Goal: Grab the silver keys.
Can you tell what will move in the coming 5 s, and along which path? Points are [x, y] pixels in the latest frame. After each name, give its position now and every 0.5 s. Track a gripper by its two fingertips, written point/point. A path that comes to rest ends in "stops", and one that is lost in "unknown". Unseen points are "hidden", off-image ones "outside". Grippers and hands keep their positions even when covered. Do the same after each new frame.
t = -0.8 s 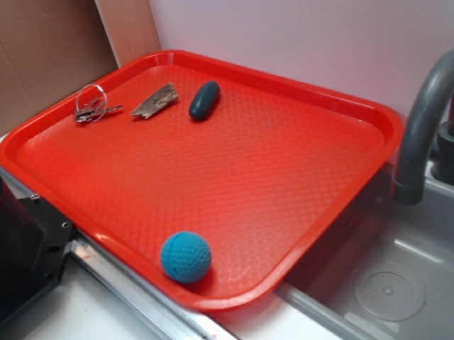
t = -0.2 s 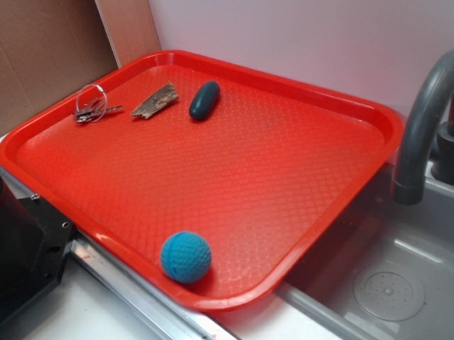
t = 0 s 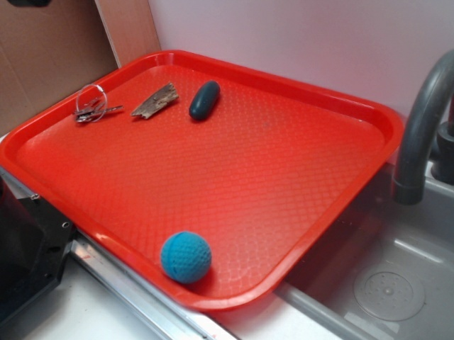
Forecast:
robot's right gripper: outside/[43, 4] [35, 27]/[87, 21] [55, 40]/[109, 30] [60, 48]/[113, 39] [63, 47]/[115, 39] [61, 55]/[115, 46] [74, 73]/[124, 62] [81, 92]/[127, 84] [81, 97]/[126, 89] [79, 105]/[123, 97] [79, 112]/[124, 105]

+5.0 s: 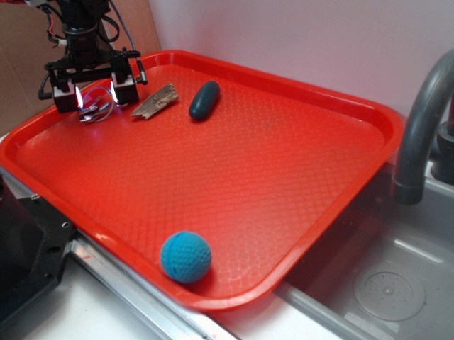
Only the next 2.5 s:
silver keys on a ring: [96, 108] [96, 110] [92, 113] [92, 114] [103, 90] [131, 27]
robot's right gripper: [79, 112]/[124, 105] [86, 113]/[117, 109] [93, 112]/[108, 111] [93, 112]/[105, 110] [82, 94]/[96, 93] [105, 1]/outside

